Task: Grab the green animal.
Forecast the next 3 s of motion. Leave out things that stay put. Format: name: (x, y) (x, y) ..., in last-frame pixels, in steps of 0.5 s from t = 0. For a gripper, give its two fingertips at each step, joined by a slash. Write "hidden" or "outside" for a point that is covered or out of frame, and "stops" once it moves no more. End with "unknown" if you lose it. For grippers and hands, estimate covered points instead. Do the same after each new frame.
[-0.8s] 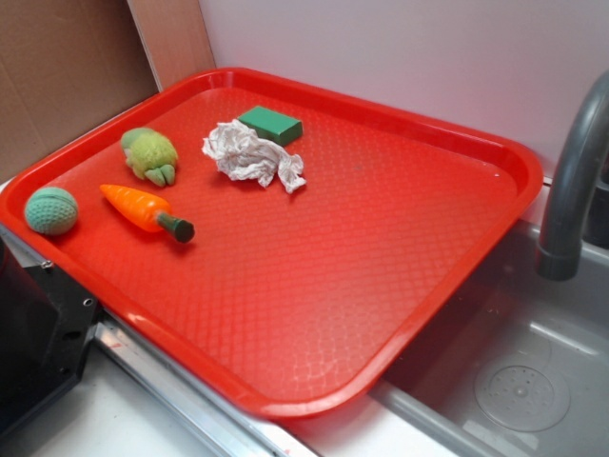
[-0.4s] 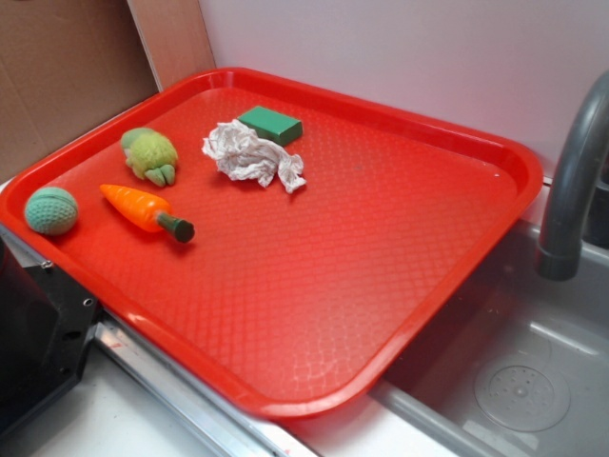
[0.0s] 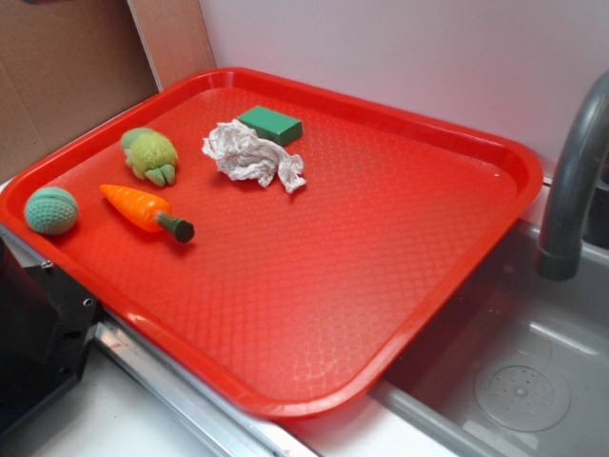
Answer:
green plush animal: (149, 155) (149, 155) (149, 155) (149, 155) (149, 155) (161, 137) (168, 127)
robot's right gripper: outside (50, 57)/(133, 33) (82, 105)/(150, 71) (124, 147)/(184, 116) (128, 172)/(186, 146) (149, 162)/(189, 144) (171, 111)/(216, 105)

